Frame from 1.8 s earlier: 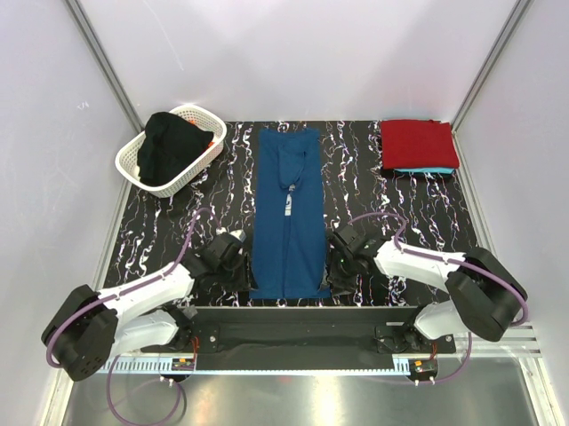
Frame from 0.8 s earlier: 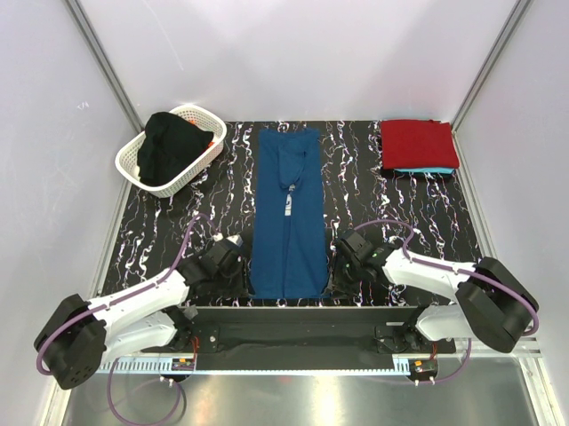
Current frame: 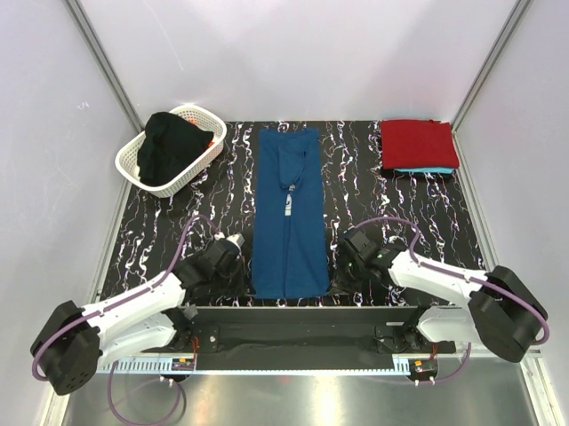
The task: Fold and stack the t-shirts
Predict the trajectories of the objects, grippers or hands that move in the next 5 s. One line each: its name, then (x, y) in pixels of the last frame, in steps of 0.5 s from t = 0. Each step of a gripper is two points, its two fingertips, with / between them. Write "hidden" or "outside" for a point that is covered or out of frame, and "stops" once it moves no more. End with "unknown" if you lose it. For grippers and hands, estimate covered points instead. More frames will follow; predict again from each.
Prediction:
blue t-shirt: (289, 215) (290, 200) (289, 187) (290, 182) (289, 178) (288, 177) (288, 177) (288, 177) (288, 177) (288, 177) (288, 183)
left gripper: (255, 293)/(252, 296) (260, 244)/(256, 247) (259, 200)/(256, 203) (260, 183)/(257, 185) (260, 175)/(257, 177) (255, 170)/(250, 173) (255, 175)/(247, 179) (253, 191)/(244, 196) (254, 205)/(244, 210) (256, 210)/(249, 214) (256, 220)/(251, 222)
right gripper: (329, 291)/(333, 294) (324, 244)/(328, 246) (319, 203)/(322, 204) (321, 182)/(324, 184) (321, 175)/(324, 177) (321, 166)/(326, 169) (322, 174)/(329, 178) (320, 199)/(329, 203) (316, 212)/(327, 217) (313, 216)/(324, 220) (316, 225)/(324, 229)

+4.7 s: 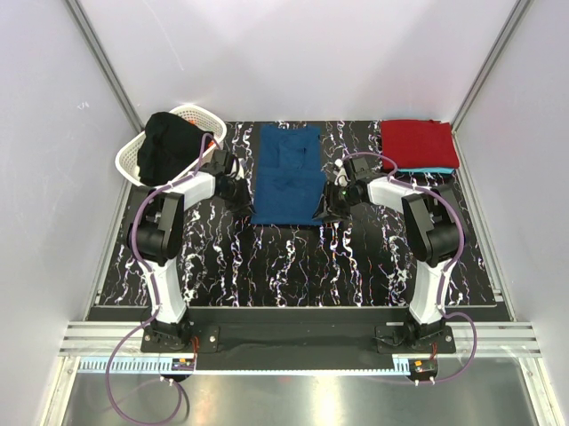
blue t-shirt: (288, 177) (289, 189) (289, 201) (291, 208) stops
left gripper: (255, 212)/(251, 215) (256, 226)/(252, 229) (257, 240)/(252, 243) (256, 236)/(250, 240) (256, 211)/(249, 215) (260, 206)/(255, 208) (261, 204)/(257, 205) stops
right gripper: (313, 217)/(323, 221) (318, 232)/(326, 235) (323, 246)/(328, 249) (322, 236)/(331, 240) (323, 209)/(331, 212) (321, 208)/(327, 209) stops

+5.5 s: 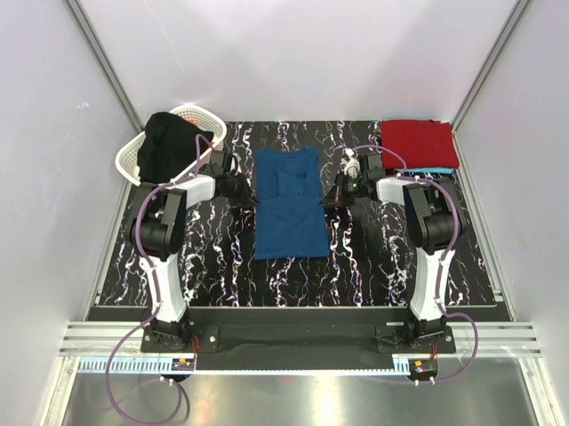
blue t-shirt: (290, 205) (290, 204) (290, 204) (290, 205) (291, 205) (291, 205) (291, 205) (291, 205) (291, 205) (292, 211) (297, 220)
left gripper: (260, 202)/(256, 204) (259, 202)/(254, 205) (266, 206)/(257, 209) (272, 229)/(262, 232) (268, 247)/(257, 250) (259, 257)/(249, 262) (259, 255)/(250, 260) (260, 253)/(252, 259) (258, 253)/(252, 259) (257, 258)/(252, 262) (262, 261)/(258, 265)
right gripper: (319, 203)/(324, 206) (319, 202)/(325, 206) (327, 206)/(332, 209) (329, 235)/(335, 240) (325, 250)/(333, 257) (321, 251)/(328, 260) (322, 252)/(327, 258) (324, 253)/(328, 258) (321, 254)/(326, 259) (328, 257)/(332, 261) (339, 257)/(343, 261)

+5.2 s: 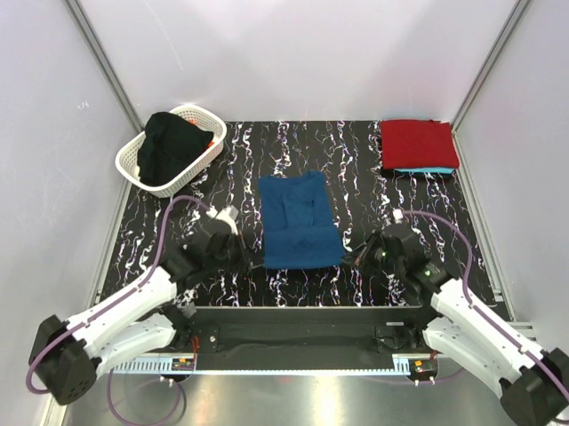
blue t-shirt: (299, 223) (296, 207) (295, 196) (292, 182) (287, 175) (284, 172) (282, 170) (280, 169) (276, 169) (274, 169) (278, 174)
left gripper: (264, 262)/(260, 265) (260, 200)/(256, 203) (261, 166)/(258, 167) (258, 150)/(255, 152) (253, 149)/(250, 151) (250, 148)/(248, 150) (249, 147)/(246, 149) (243, 146)/(240, 148) (236, 145)/(233, 148) (233, 143)/(228, 150) (246, 179)/(240, 184)
right gripper: (342, 257)/(347, 261) (335, 202)/(339, 205) (326, 172)/(330, 174) (320, 152)/(325, 155) (311, 140)/(318, 147) (309, 152)/(318, 158) (309, 170)/(320, 176) (310, 172)/(318, 176) (309, 173)/(317, 177) (307, 173)/(317, 178) (310, 185)/(317, 188)

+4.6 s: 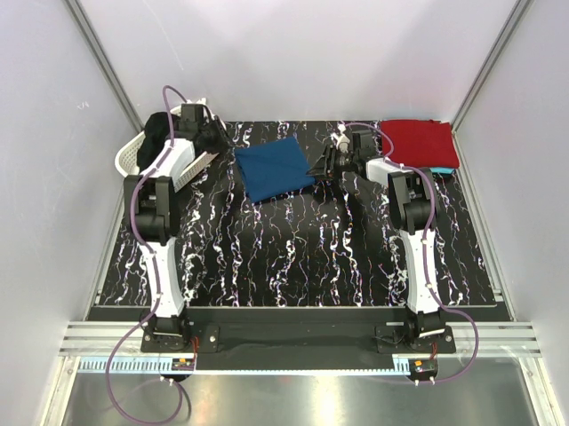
blue t-shirt: (274, 169) (280, 176) (286, 194) (290, 206) (290, 207) (290, 208) (288, 212) (287, 213) (288, 213) (289, 211) (288, 208)
left gripper: (233, 143)/(227, 150) (251, 192)/(244, 197) (257, 207)/(249, 211) (261, 217)/(252, 221) (259, 220)/(252, 223) (257, 223)/(252, 227) (255, 231)/(250, 236) (255, 233)/(250, 238) (257, 232)/(251, 237) (256, 228)/(251, 233) (251, 218)/(246, 223)
right gripper: (307, 173)/(317, 178) (311, 189)/(317, 193) (314, 212)/(321, 217) (316, 227)/(323, 232) (316, 228)/(323, 233) (316, 229)/(323, 233) (317, 233)/(323, 238) (318, 207)/(326, 212) (304, 184)/(314, 188) (282, 175)/(295, 177) (275, 170)/(288, 171)

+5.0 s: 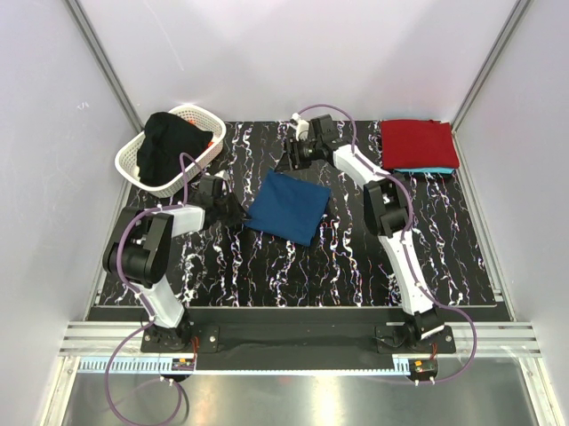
left gripper: (251, 217)/(245, 222) (251, 217)/(245, 222) (250, 219)/(243, 224) (258, 214)/(250, 219) (261, 223)/(251, 227) (271, 217)/(261, 220) (274, 217)/(265, 220) (267, 219)/(258, 221) (260, 207)/(251, 210) (277, 190)/(268, 192) (275, 183)/(268, 185)
right gripper: (275, 170)/(288, 170) (280, 174)/(291, 174) (284, 176)/(295, 177) (286, 206)/(297, 205) (296, 248)/(308, 245) (292, 240)/(302, 238) (296, 237)/(304, 236) (302, 225)/(311, 226) (317, 204)/(329, 208) (321, 191)/(335, 198) (317, 188)/(333, 197)

